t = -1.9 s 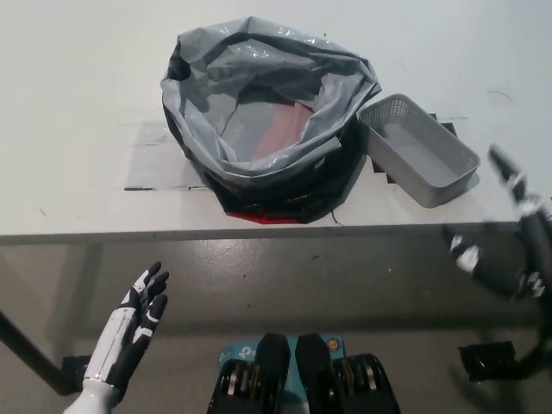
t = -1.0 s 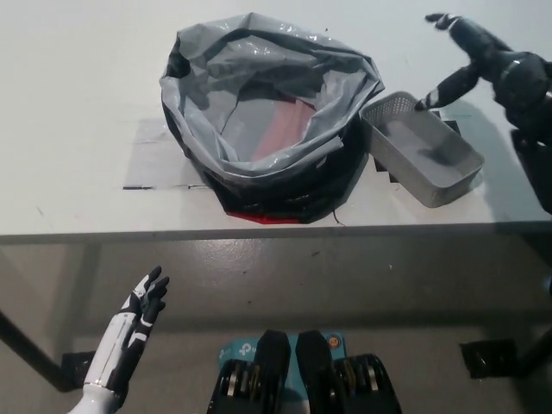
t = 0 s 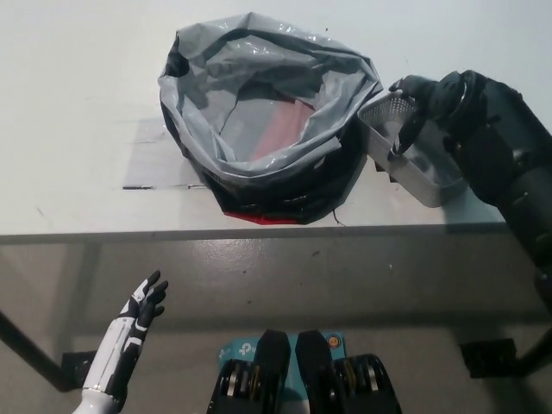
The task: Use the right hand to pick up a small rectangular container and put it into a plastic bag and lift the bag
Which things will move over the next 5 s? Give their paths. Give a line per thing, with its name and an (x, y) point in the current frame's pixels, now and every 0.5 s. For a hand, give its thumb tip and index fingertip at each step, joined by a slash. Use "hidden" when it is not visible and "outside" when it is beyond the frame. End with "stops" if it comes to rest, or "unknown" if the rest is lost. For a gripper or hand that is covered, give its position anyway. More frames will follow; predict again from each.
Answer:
gray rectangular container: (417, 149) (419, 148) (417, 145) (411, 144) (424, 83) (452, 4) (355, 3) (280, 22) (264, 71) (280, 96) (288, 100)
black and gray plastic bag: (269, 119) (269, 119) (269, 119) (269, 119) (269, 119) (269, 119) (269, 119) (269, 119) (272, 120) (278, 123) (284, 125)
left robot hand: (151, 304)/(159, 272) (143, 301)/(150, 269) (139, 301)/(147, 269) (131, 319)/(141, 289) (127, 319)/(137, 288) (122, 318)/(134, 288) (122, 317)/(134, 286) (125, 315)/(136, 283) (131, 310)/(140, 278) (133, 304)/(141, 270) (135, 296)/(144, 262)
right robot hand: (391, 158)/(390, 90) (392, 161)/(401, 93) (391, 145)/(407, 99) (381, 140)/(402, 126) (397, 73)/(422, 58) outside outside outside (227, 58)/(255, 28) (250, 98)/(270, 48) (263, 109)/(273, 56)

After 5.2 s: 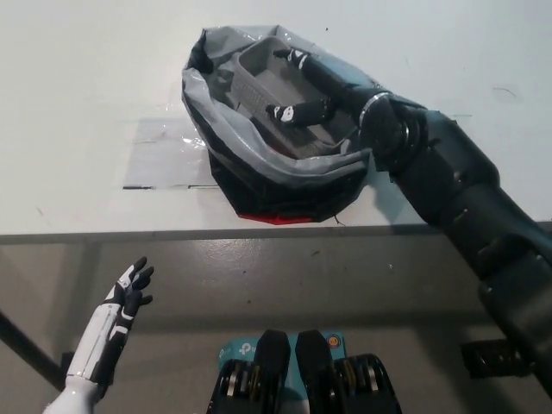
gray rectangular container: (292, 99) (273, 125) (276, 126) (274, 126) (273, 126) (274, 128) (275, 128) (274, 128) (263, 130) (245, 136) (247, 137)
black and gray plastic bag: (285, 125) (281, 123) (285, 124) (284, 123) (283, 123) (284, 123) (284, 123) (283, 124) (272, 127) (254, 134) (256, 135)
left robot hand: (136, 292)/(145, 258) (140, 290)/(147, 255) (145, 280)/(154, 245) (147, 284)/(154, 248) (148, 285)/(155, 250) (149, 286)/(156, 252) (151, 288)/(158, 252) (152, 287)/(158, 250) (155, 283)/(160, 246) (158, 279)/(163, 242) (160, 276)/(165, 238)
right robot hand: (267, 109)/(274, 53) (241, 90)/(246, 5) (236, 34)/(259, 0) (338, 50)/(367, 0) (373, 90)/(389, 29) (341, 117)/(365, 64) (344, 125)/(371, 78) (348, 109)/(374, 80) (334, 104)/(365, 86) (338, 106)/(357, 92) (353, 102)/(365, 87)

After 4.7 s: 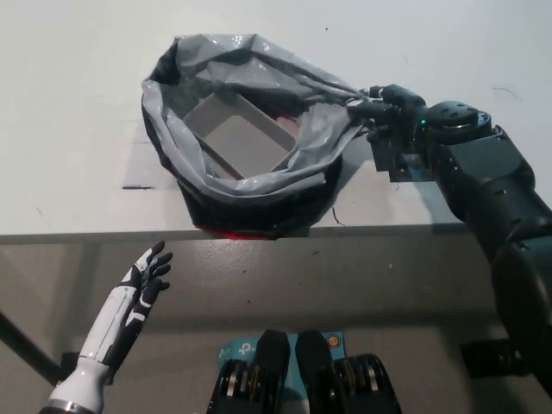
gray rectangular container: (239, 138) (253, 136) (286, 106) (264, 37) hidden hidden hidden hidden hidden hidden hidden
black and gray plastic bag: (248, 136) (261, 134) (300, 99) (260, 39) (250, 17) (241, 45) (259, 22) (220, 28) (260, 65) (269, 81) (271, 79)
left robot hand: (159, 279)/(164, 241) (161, 273)/(165, 235) (162, 268)/(166, 230) (164, 265)/(168, 227) (167, 267)/(170, 227) (177, 274)/(177, 233) (179, 272)/(179, 230) (183, 273)/(185, 231) (187, 271)/(189, 228) (191, 268)/(192, 225) (194, 269)/(195, 226)
right robot hand: (347, 105)/(358, 93) (358, 99)/(370, 83) outside outside outside outside outside outside outside outside outside

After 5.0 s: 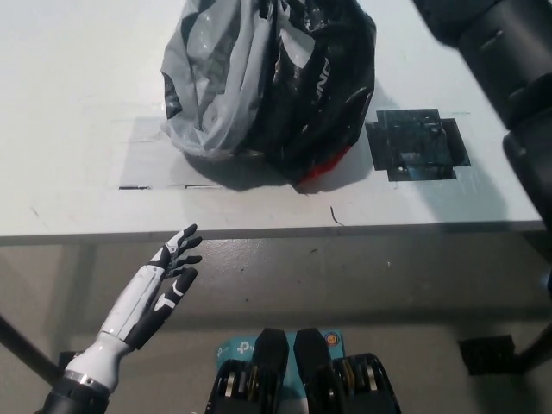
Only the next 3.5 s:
black and gray plastic bag: (271, 79) (345, 97) (342, 98) stops
left robot hand: (194, 269)/(195, 226) (195, 270)/(196, 227) (195, 270)/(196, 229) (196, 265)/(196, 224) (198, 238)/(199, 199) (196, 263)/(196, 229) (189, 351)/(190, 321) (186, 410)/(187, 381)
right robot hand: outside outside outside (369, 27)/(392, 0) (411, 97)/(443, 11) (400, 249)/(442, 126) (401, 373)/(439, 292) (423, 412)/(454, 354)

